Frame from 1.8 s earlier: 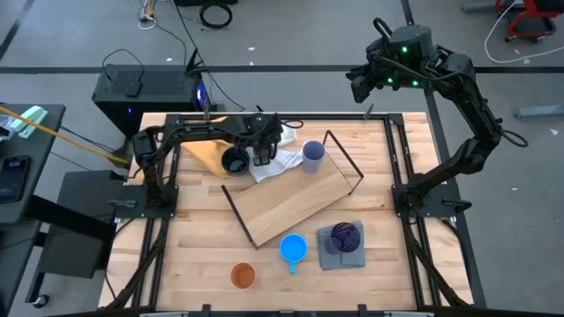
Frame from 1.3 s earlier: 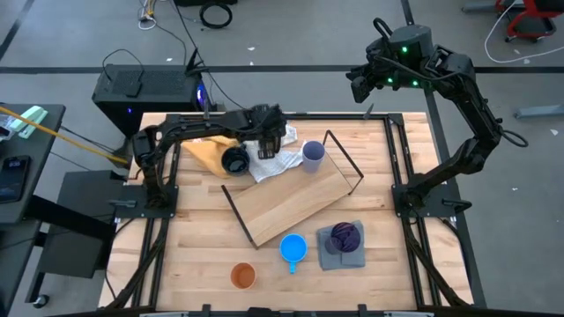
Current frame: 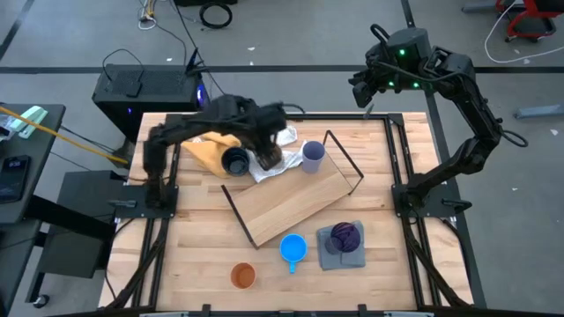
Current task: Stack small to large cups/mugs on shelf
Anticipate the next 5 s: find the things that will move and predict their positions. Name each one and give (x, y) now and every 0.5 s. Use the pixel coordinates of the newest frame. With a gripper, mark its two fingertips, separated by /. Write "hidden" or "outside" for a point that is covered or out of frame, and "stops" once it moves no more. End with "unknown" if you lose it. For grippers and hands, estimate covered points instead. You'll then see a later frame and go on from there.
beige cup: (270, 157) (279, 171) (283, 172) stops
robot's left gripper: (266, 149)/(266, 149) (275, 163)/(275, 163) (279, 167)/(279, 167) (282, 166)/(282, 166) (280, 166)/(280, 166) (283, 169)/(283, 169) (281, 169)/(281, 169) (280, 169)/(280, 169) (278, 166)/(281, 172) (277, 165)/(282, 173) (280, 162)/(284, 169)
robot's right gripper: (349, 82)/(353, 77) (355, 83)/(360, 78) (359, 82)/(364, 77) stops

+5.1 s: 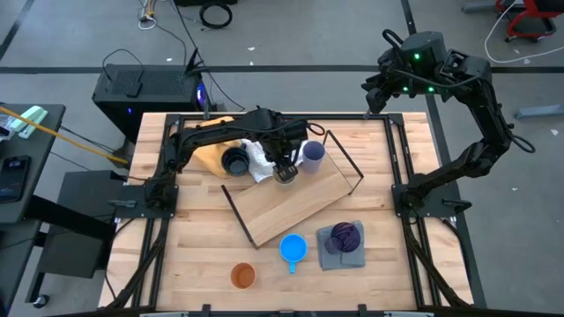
robot's left gripper: (280, 163)/(284, 170) (285, 146)/(290, 154) (265, 108)/(270, 115) (260, 99)/(265, 108) (235, 76)/(240, 84) (234, 86)/(239, 95) (236, 90)/(240, 99) (237, 98)/(241, 106) stops
robot's right gripper: (361, 87)/(366, 82) (361, 88)/(366, 84) (342, 128)/(344, 122) (310, 187)/(310, 180) (287, 212)/(287, 206) (289, 250)/(289, 244) (297, 275)/(297, 268) (300, 283)/(300, 277) (302, 268)/(300, 261) (307, 255)/(303, 248) (308, 261)/(303, 255)

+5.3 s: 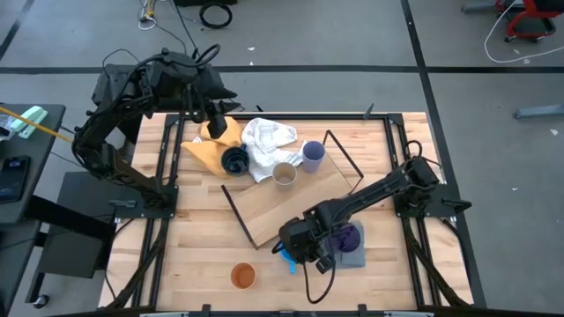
bright blue mug: (293, 250) (293, 250) (291, 250) (285, 244) (278, 233) (270, 215) (266, 212) (262, 209) (259, 205) (257, 200) (254, 196)
robot's right gripper: (305, 262)/(300, 256) (301, 263)/(296, 258) (298, 264)/(295, 260) (290, 254)/(289, 254) (285, 245)/(284, 245) (272, 221)/(271, 221) (267, 217)/(267, 217) (266, 220)/(266, 220) (257, 209)/(257, 208) stops

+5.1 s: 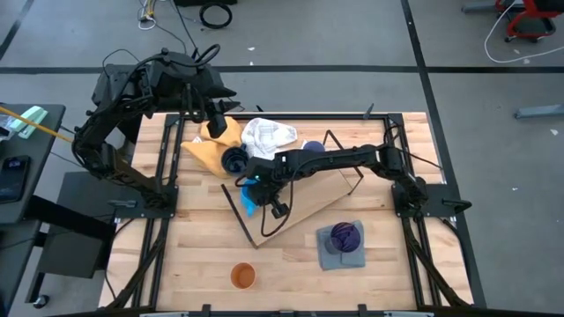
robot's right gripper: (257, 205)/(256, 204) (257, 203)/(257, 203) (260, 205)/(260, 205) (262, 209)/(260, 206) (260, 209)/(258, 205) (257, 212)/(254, 206) (255, 210)/(252, 204) (254, 210)/(250, 204) (254, 209)/(251, 203) (256, 206)/(252, 199) (282, 203)/(278, 194)

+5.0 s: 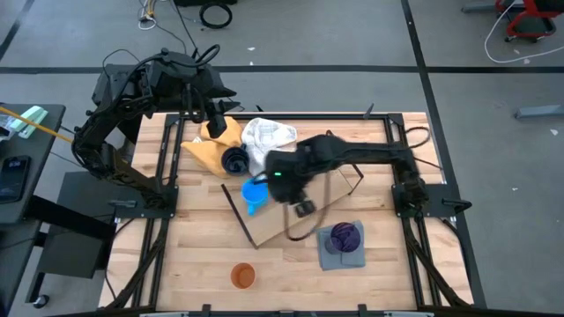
robot's left gripper: (236, 94)/(240, 103) (237, 93)/(240, 103) (240, 93)/(244, 104) (236, 104)/(239, 115) (230, 103)/(234, 112) (248, 117)/(253, 127) (258, 124)/(260, 135) (243, 119)/(250, 126) (229, 144)/(233, 152) (225, 145)/(231, 152) (231, 144)/(236, 151)
robot's right gripper: (282, 203)/(278, 194) (320, 189)/(320, 181) (347, 202)/(347, 194) (352, 154)/(355, 147) (355, 135)/(359, 128) (378, 126)/(381, 118) (382, 129)/(385, 121) (381, 129)/(384, 122) stops

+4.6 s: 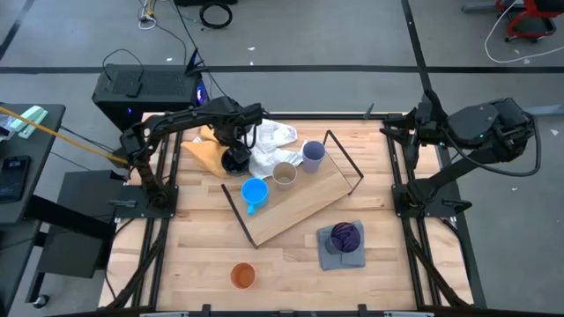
dark navy mug: (235, 161) (235, 161) (235, 161) (235, 161) (235, 161) (235, 161) (234, 161) (235, 158) (237, 151) (240, 142) (258, 154)
robot's left gripper: (227, 144)/(233, 151) (231, 144)/(236, 151) (232, 143)/(238, 150) (236, 142)/(242, 149) (235, 145)/(240, 152) (231, 142)/(236, 148) (229, 148)/(232, 155) (225, 153)/(226, 154) (228, 153)/(228, 153) (234, 132)/(234, 132) (252, 152)/(253, 153)

